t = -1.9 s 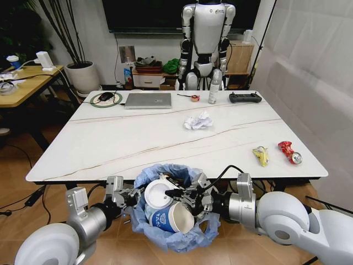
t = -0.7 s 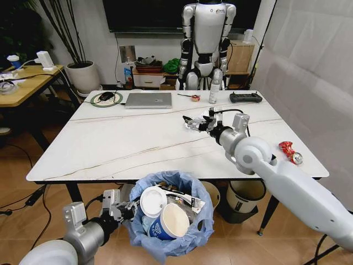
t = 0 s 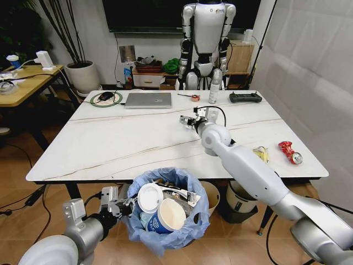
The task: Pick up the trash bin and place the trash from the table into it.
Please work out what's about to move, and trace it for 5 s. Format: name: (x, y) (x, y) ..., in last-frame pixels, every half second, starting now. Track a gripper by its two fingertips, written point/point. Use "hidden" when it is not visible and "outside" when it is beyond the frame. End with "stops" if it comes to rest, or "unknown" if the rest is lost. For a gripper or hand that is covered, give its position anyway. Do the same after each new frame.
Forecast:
crumpled white paper: (199, 121) (199, 121) (199, 121) (199, 121) (199, 121) (197, 118) (183, 103) (143, 140) (152, 163) (165, 176) (169, 173)
robot's right gripper: (200, 118)/(182, 116) (203, 117)/(185, 116) (208, 122)/(191, 121) (204, 124)/(192, 123) (199, 125)/(196, 125) (195, 125)/(195, 125) (180, 109)/(180, 109) (142, 151)/(142, 151) (147, 182)/(147, 182) (170, 189)/(170, 189) (169, 187)/(169, 187)

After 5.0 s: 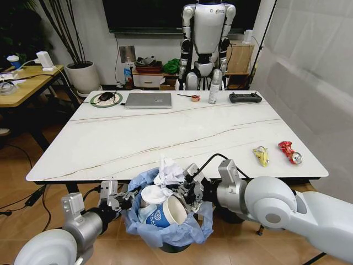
trash bin with blue liner: (168, 210) (168, 209) (168, 210) (170, 214) (169, 214) (167, 213) (165, 210) (163, 208) stops
crumpled white paper: (169, 173) (163, 177) (162, 179) (162, 183) (162, 185) (159, 184) (157, 181) (156, 180) stops
blue paper cup: (167, 213) (167, 214) (167, 214) (168, 218) (167, 220) (166, 220) (164, 216) (163, 215) (162, 213) stops
cup with white lid: (154, 198) (147, 201) (147, 203) (148, 208) (147, 209) (145, 208) (143, 205) (142, 204) stops
robot's right gripper: (169, 187)/(169, 187) (168, 184)/(160, 192) (172, 174)/(155, 191) (186, 146)/(167, 159) (250, 114)/(228, 118) (276, 120)/(254, 117) (298, 136)/(277, 132) (298, 145)/(278, 141) (306, 144)/(285, 139) (303, 157)/(283, 152) (299, 158)/(285, 154)

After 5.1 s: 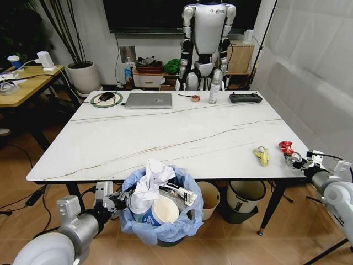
trash bin with blue liner: (162, 206) (162, 206) (162, 205) (165, 204) (172, 203) (176, 203) (177, 203) (176, 203) (175, 203) stops
crumpled white paper: (154, 178) (154, 178) (153, 178) (157, 177) (162, 176) (165, 177) (165, 176) (165, 175) (163, 173) stops
crushed red can: (290, 152) (288, 150) (268, 120) (211, 123) (185, 149) (178, 169) (181, 178) (183, 181) (173, 178) (157, 180) (141, 183)
blue paper cup: (161, 212) (161, 212) (161, 211) (164, 211) (170, 209) (175, 210) (175, 210) (175, 210) (173, 209) stops
cup with white lid: (141, 202) (141, 202) (141, 201) (144, 200) (150, 198) (154, 198) (154, 198) (153, 198) (151, 197) (151, 199) (150, 201)
robot's left gripper: (133, 187)/(133, 187) (133, 187)/(133, 187) (133, 186)/(133, 186) (134, 186)/(134, 186) (142, 182)/(142, 182) (147, 180)/(147, 180) (146, 179)/(147, 179) (145, 177)/(145, 177) (145, 178)/(145, 178) (144, 178)/(144, 178) (143, 181)/(143, 181)
robot's right gripper: (297, 158)/(286, 155) (294, 156)/(285, 153) (281, 134)/(272, 132) (229, 111)/(221, 115) (195, 152)/(187, 162) (188, 169)/(180, 181) (190, 177)/(183, 189) (192, 181)/(186, 193) (193, 178)/(184, 196) (195, 176)/(184, 198) (196, 169)/(183, 193)

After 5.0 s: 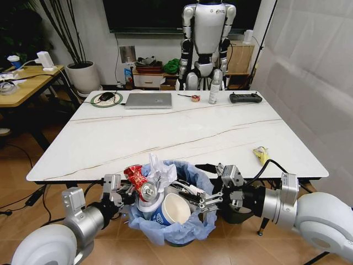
trash bin with blue liner: (173, 204) (170, 208) (169, 209) (167, 208) (167, 207) (166, 206) (165, 205) (165, 204) (164, 204) (166, 202) (167, 201)
yellow snack wrapper: (261, 156) (261, 156) (261, 156) (261, 156) (261, 156) (259, 154) (256, 151) (254, 144) (243, 143) (217, 144) (190, 162)
blue paper cup: (172, 210) (169, 214) (168, 216) (167, 214) (167, 213) (166, 212) (165, 211) (165, 210) (164, 210) (165, 208) (167, 207)
robot's right gripper: (196, 169)/(183, 193) (202, 144)/(186, 164) (238, 126)/(219, 130) (266, 142)/(246, 141) (266, 153)/(246, 152) (264, 155)/(250, 154) (258, 156)/(255, 156) (259, 150)/(259, 150) (247, 146)/(247, 146) (220, 153)/(220, 153) (193, 174)/(193, 174)

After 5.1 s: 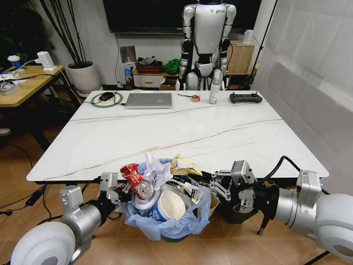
trash bin with blue liner: (168, 200) (170, 200) (175, 200) (178, 201) (180, 203) (177, 202) (176, 204) (175, 210) (173, 210) (170, 212) (167, 215)
crumpled white paper: (157, 171) (159, 169) (163, 169) (166, 169) (168, 170) (166, 169) (165, 172) (165, 177) (163, 178) (161, 181) (159, 185)
crushed red can: (137, 181) (140, 180) (144, 180) (147, 180) (148, 181) (146, 180) (145, 183) (145, 189) (145, 190) (142, 194) (140, 197)
yellow snack wrapper: (185, 167) (187, 165) (185, 169) (184, 174) (184, 177) (181, 182) (177, 186) (177, 193) (175, 194) (173, 197) (170, 201)
blue paper cup: (167, 207) (169, 206) (173, 207) (176, 209) (178, 211) (175, 209) (174, 212) (173, 219) (172, 219) (169, 221) (166, 224)
cup with white lid: (146, 198) (148, 197) (152, 197) (155, 198) (157, 199) (155, 198) (153, 200) (153, 206) (151, 206) (149, 209) (147, 212)
robot's left gripper: (139, 179)/(139, 179) (142, 178)/(142, 178) (145, 177)/(145, 177) (152, 178)/(152, 178) (152, 178)/(152, 178) (149, 177)/(149, 177) (148, 180)/(148, 180) (147, 187)/(147, 187) (145, 186)/(145, 186) (145, 188)/(145, 188) (143, 190)/(144, 190)
robot's right gripper: (192, 176)/(192, 176) (196, 163)/(195, 163) (193, 178)/(193, 178) (193, 183)/(193, 183) (194, 180)/(192, 187) (198, 172)/(190, 198) (211, 134)/(196, 160) (276, 98)/(253, 103) (323, 140)/(295, 140) (343, 180)/(311, 177) (339, 185)/(307, 182)

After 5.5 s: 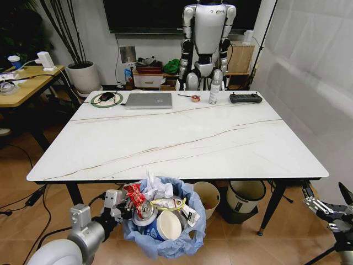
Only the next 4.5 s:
trash bin with blue liner: (165, 217) (163, 216) (162, 216) (162, 216) (161, 216) (160, 215) (159, 214) stops

